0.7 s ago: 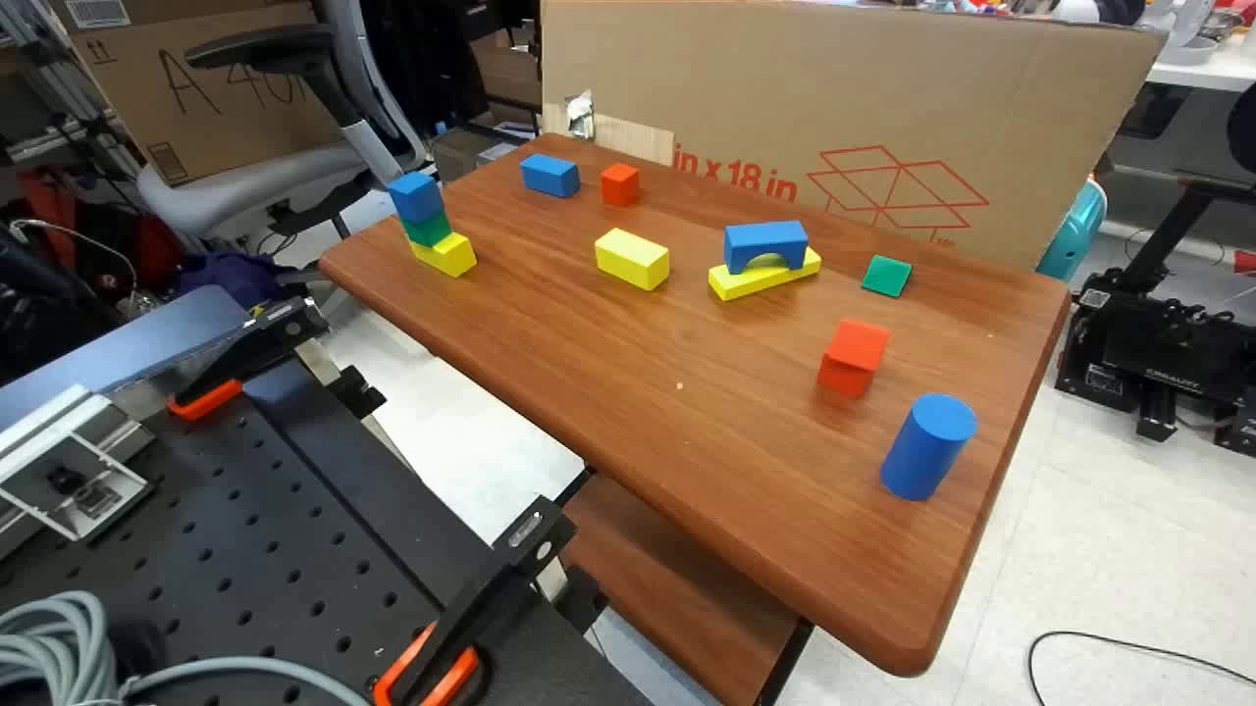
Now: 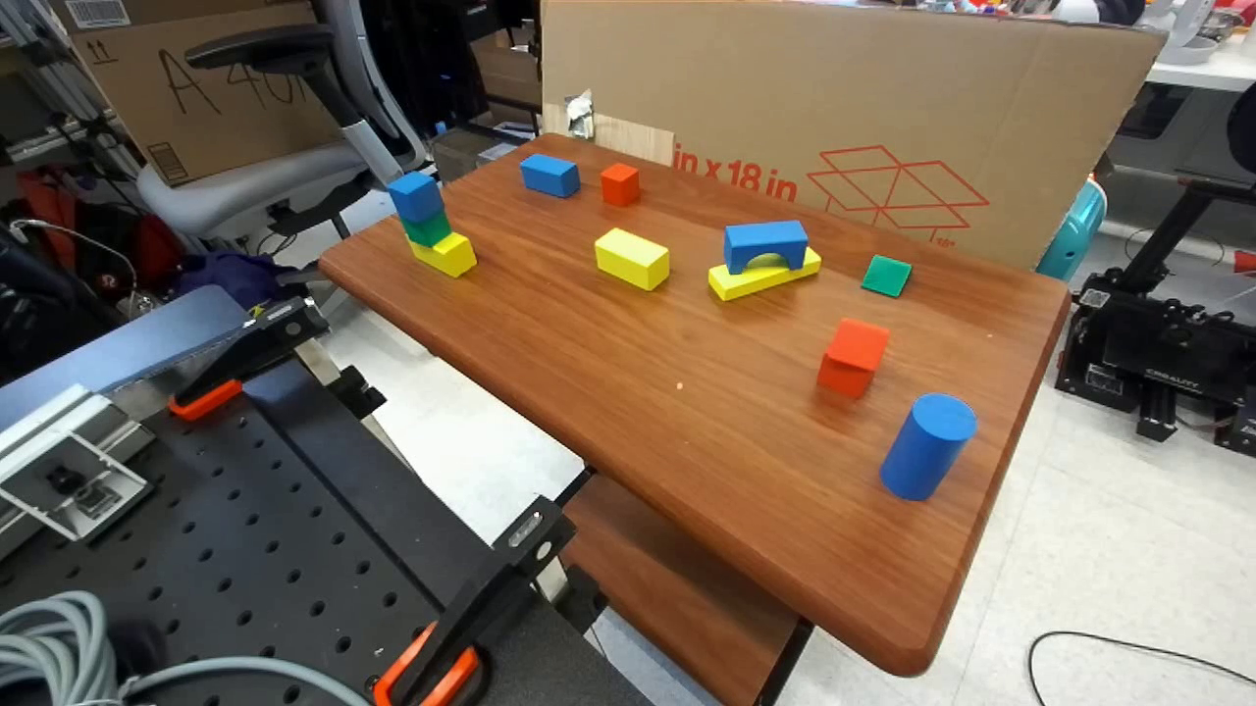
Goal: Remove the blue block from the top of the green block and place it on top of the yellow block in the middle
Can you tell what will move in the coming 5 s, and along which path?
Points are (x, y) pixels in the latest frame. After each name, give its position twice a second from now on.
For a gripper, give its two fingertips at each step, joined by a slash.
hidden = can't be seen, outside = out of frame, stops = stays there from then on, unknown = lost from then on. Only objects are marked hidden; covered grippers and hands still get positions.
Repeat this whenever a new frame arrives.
blue cube: (414, 196) (414, 196) (414, 196) (414, 196) (414, 196) (414, 196) (414, 196) (414, 196) (414, 196) (412, 194) (403, 168)
gripper: outside outside outside outside (346, 47)/(277, 50) (386, 99)/(320, 96) (415, 128)/(352, 125) (440, 167)/(379, 162) (439, 199)/(385, 193) (428, 209)/(406, 206) (424, 203)/(403, 201)

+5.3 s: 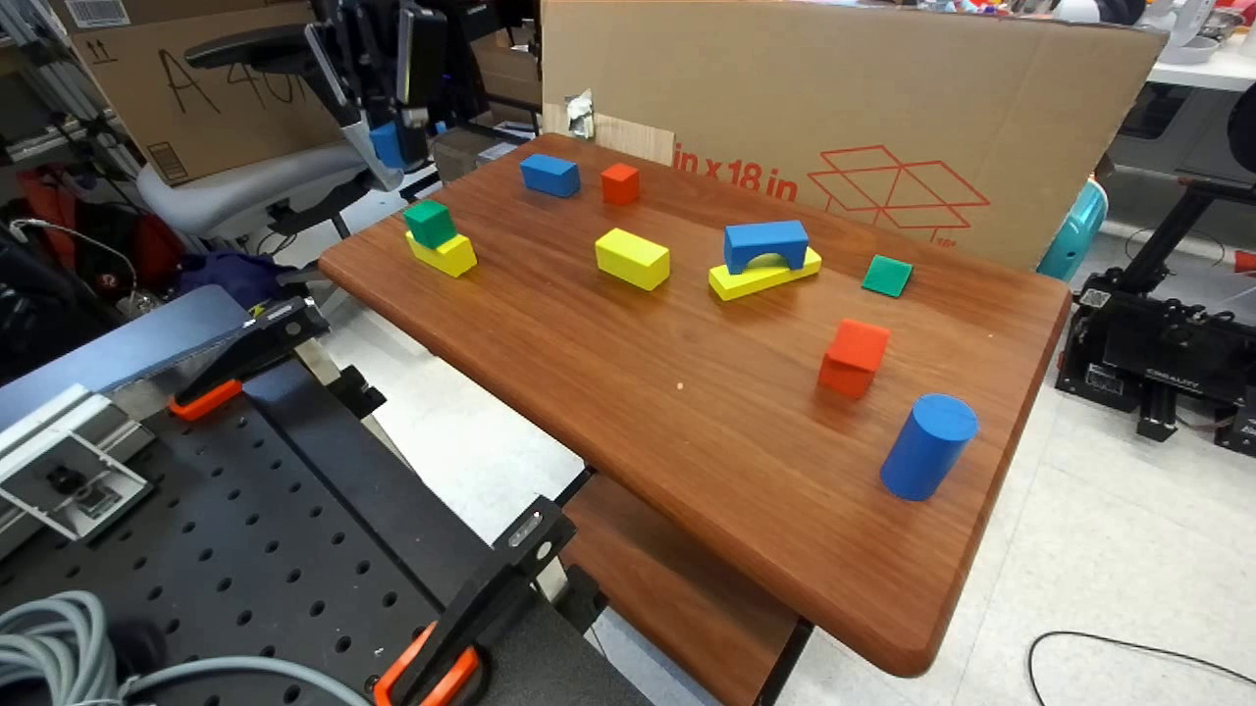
blue cube: (396, 143) (467, 151) (537, 159) (597, 171) (619, 203) (630, 224) stops
gripper: (414, 158)/(392, 156) (471, 98)/(446, 95) (556, 147)/(531, 141) (611, 194)/(586, 187) (634, 228)/(611, 221) (638, 245)/(616, 238) (641, 239)/(619, 233) (632, 245)/(610, 240) (631, 242)/(609, 238) (634, 241)/(612, 237) (639, 239)/(601, 232)

